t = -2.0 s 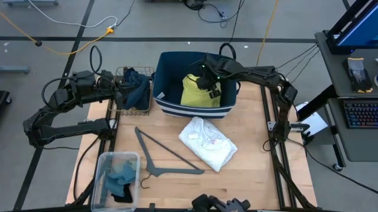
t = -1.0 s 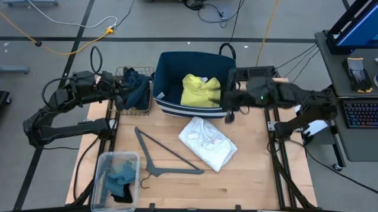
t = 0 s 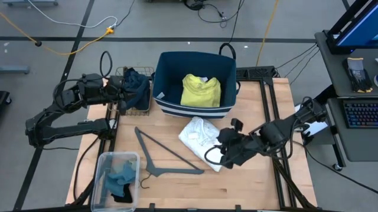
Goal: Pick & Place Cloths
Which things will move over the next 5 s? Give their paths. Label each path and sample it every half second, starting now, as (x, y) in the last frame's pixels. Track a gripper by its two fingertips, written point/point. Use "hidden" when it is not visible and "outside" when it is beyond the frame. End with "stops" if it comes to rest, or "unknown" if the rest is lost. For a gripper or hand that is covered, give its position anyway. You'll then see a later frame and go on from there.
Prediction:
white cloth: (208, 143) (208, 143) (208, 143) (208, 143) (208, 143) (208, 143) (207, 143) (206, 144) (204, 151) (201, 161) (197, 136)
robot's left gripper: (139, 93)/(139, 93) (139, 94)/(139, 95) (136, 95)/(136, 95) (135, 95)/(136, 95) (137, 98)/(137, 99) (136, 105)/(136, 106) (132, 112)/(132, 113) (138, 108)/(138, 109) stops
robot's right gripper: (215, 146)/(217, 139) (223, 146)/(226, 141) (229, 147)/(235, 139) (226, 148)/(232, 139) (225, 148)/(231, 140) (227, 150)/(233, 144) (225, 148)/(226, 148) (223, 150)/(223, 150) (218, 159)/(218, 158) (211, 164)/(211, 164) (206, 144)/(205, 143)

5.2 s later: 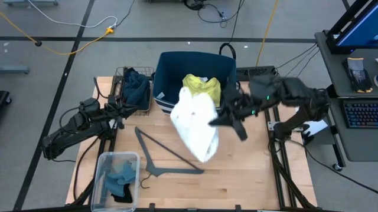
white cloth: (196, 123) (193, 107) (191, 91) (188, 86) (190, 88) (194, 87) (196, 87) (197, 87) stops
robot's right gripper: (208, 125)/(208, 124) (209, 86)/(209, 85) (201, 79)/(201, 79) (193, 78)/(193, 77) (197, 79)/(196, 78) (209, 86)/(209, 85) (215, 82)/(216, 81) (213, 84)/(214, 81) (215, 75)/(216, 67) (212, 64)/(215, 57) (216, 82)/(216, 82)

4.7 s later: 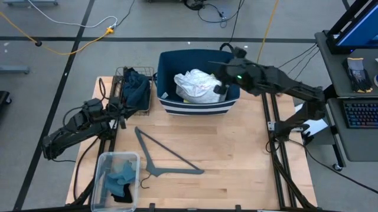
robot's left gripper: (139, 108)/(139, 109) (139, 108)/(139, 109) (140, 112)/(140, 113) (141, 116)/(141, 117) (142, 116)/(141, 117) (142, 117)/(142, 118) (142, 118)/(142, 119) (142, 121)/(142, 122) (142, 120)/(142, 121) (148, 121)/(147, 121) (148, 120)/(148, 121)
robot's right gripper: (215, 66)/(217, 63) (215, 97)/(215, 97) (208, 128)/(208, 127) (224, 131)/(224, 131) (243, 128)/(242, 128) (244, 134)/(244, 134) (243, 145)/(243, 145) (247, 143)/(247, 143) (245, 141)/(245, 141) (244, 138)/(244, 138) (243, 138)/(243, 138)

